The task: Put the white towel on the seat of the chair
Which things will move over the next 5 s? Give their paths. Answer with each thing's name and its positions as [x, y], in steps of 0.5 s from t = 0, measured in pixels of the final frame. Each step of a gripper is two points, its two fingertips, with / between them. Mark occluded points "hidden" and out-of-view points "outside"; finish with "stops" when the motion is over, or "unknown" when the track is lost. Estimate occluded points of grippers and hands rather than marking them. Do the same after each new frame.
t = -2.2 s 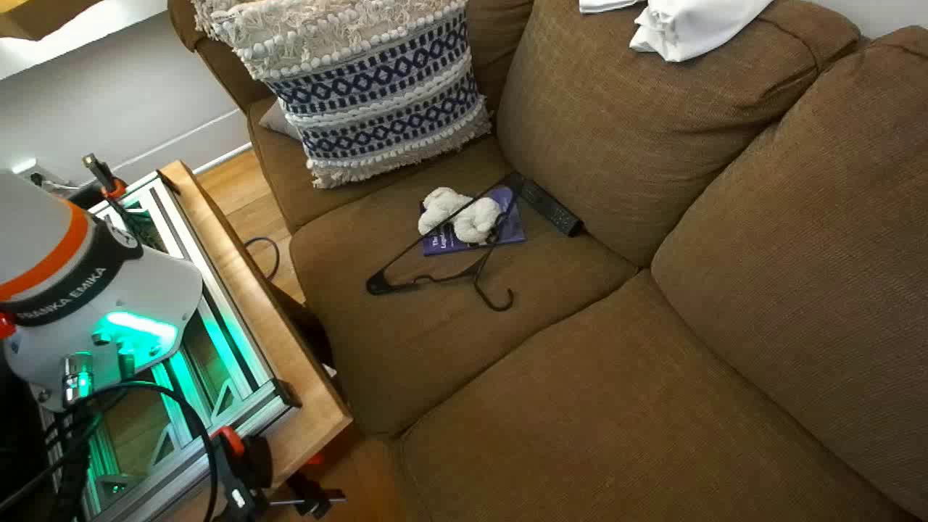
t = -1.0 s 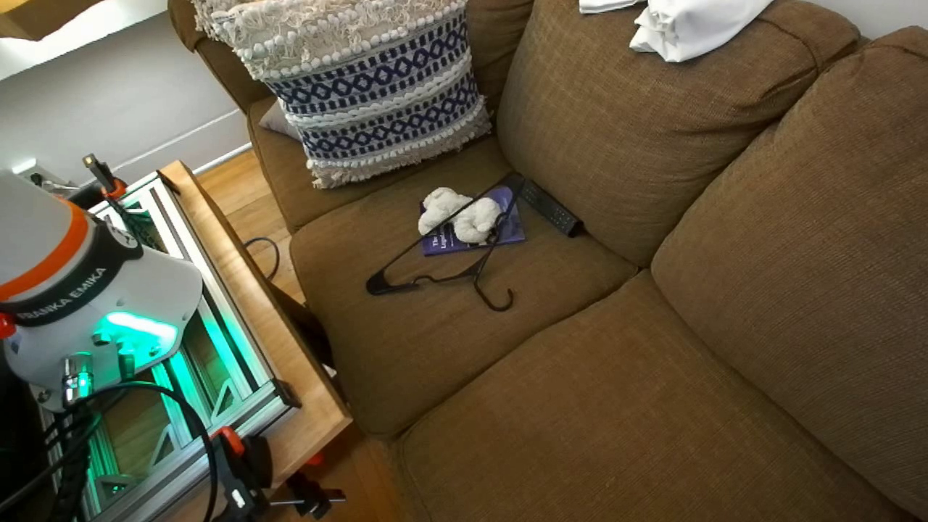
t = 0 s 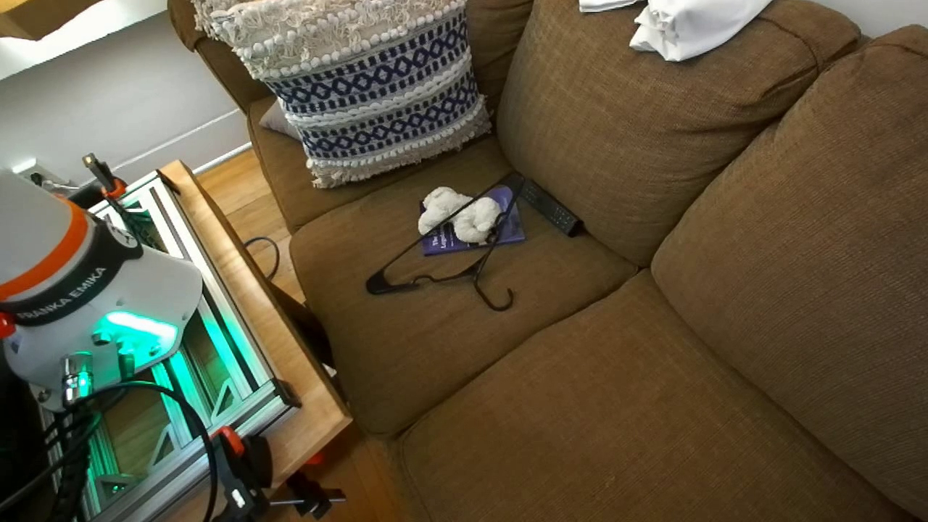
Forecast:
white towel: [682, 12] [682, 12] [682, 12] [682, 12] [682, 12] [682, 12] [682, 12] [680, 12] [679, 13] [675, 11] [661, 13]
gripper: outside outside [605, 1]/outside [707, 57]/[653, 7] [769, 17]/outside outside [718, 12]/outside [698, 22]/outside [677, 19]/[669, 6] [686, 9]/[683, 5] outside

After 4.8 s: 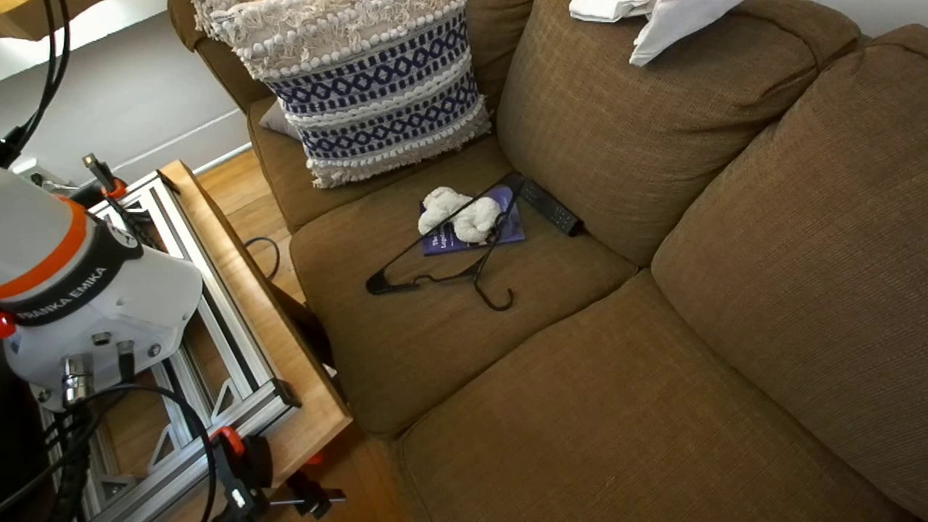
white towel: [664, 6] [656, 25] [584, 64] [558, 87] [531, 182] [532, 288] [564, 346] [641, 327] [694, 260] [614, 219] [614, 217]
gripper: outside outside outside outside [494, 135]/[496, 131] [503, 247]/[507, 243] [537, 297]/[542, 293] [627, 270]/[632, 267] [692, 203]/[697, 199] [615, 174]/[619, 171] [617, 175]/[621, 172]

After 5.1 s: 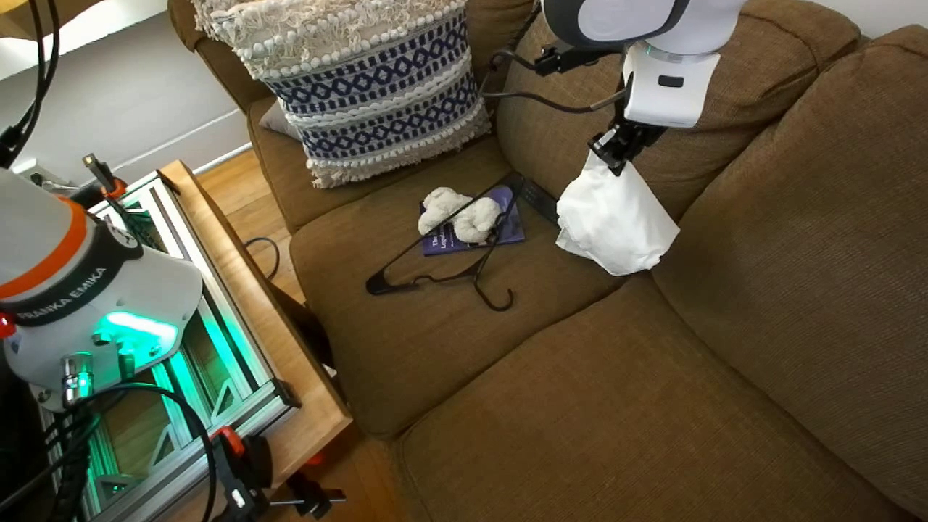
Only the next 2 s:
white towel: [615, 218] [579, 234] [502, 246] [485, 280] [468, 315]
gripper: [615, 173]/[620, 171] [572, 193]/[577, 192] [479, 213]/[483, 213] [461, 253]/[469, 254] [475, 232]/[504, 231]

